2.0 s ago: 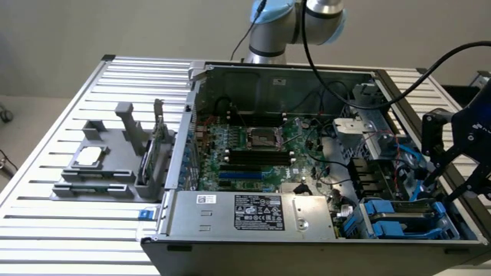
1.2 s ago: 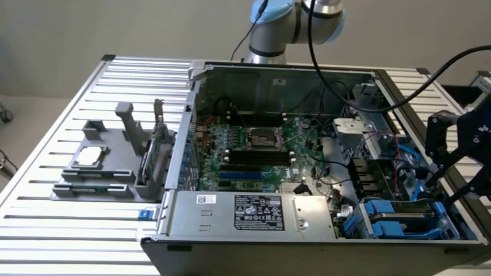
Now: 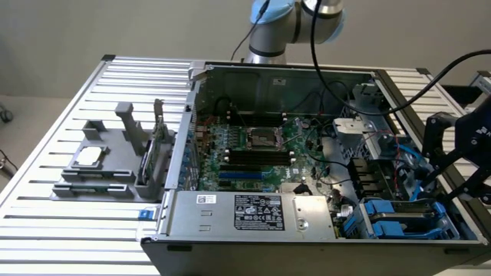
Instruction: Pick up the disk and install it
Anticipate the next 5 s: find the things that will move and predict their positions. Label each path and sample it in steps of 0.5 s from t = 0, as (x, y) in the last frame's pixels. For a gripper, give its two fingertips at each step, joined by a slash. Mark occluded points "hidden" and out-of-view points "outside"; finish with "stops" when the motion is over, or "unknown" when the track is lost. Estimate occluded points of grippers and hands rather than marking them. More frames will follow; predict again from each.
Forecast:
gripper: (446, 199)/(427, 184) (448, 199)/(430, 184) (443, 199)/(426, 184) (439, 198)/(425, 186) (434, 194)/(431, 191) (437, 194)/(434, 191) (435, 194)/(431, 191) (435, 195)/(430, 191) (436, 197)/(428, 189) stops

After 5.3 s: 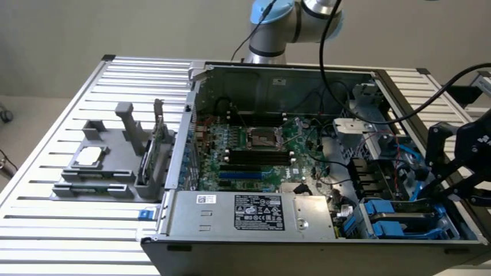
gripper: (434, 199)/(426, 192) (431, 197)/(427, 194) (430, 195)/(426, 192) (426, 193)/(422, 189) (421, 192)/(417, 188) (421, 192)/(418, 188) (424, 193)/(420, 190) (425, 195)/(421, 191) (424, 195)/(420, 191) (420, 195)/(416, 191) (418, 195)/(414, 191)

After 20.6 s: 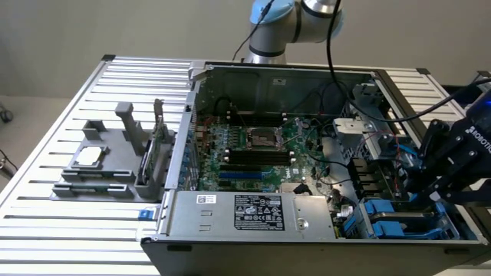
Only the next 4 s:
gripper: (421, 202)/(414, 190) (426, 198)/(419, 185) (423, 196)/(416, 183) (415, 195)/(408, 183) (403, 191)/(400, 185) (398, 187)/(398, 187) (394, 186)/(394, 185) (386, 185)/(386, 185) (383, 185)/(383, 185)

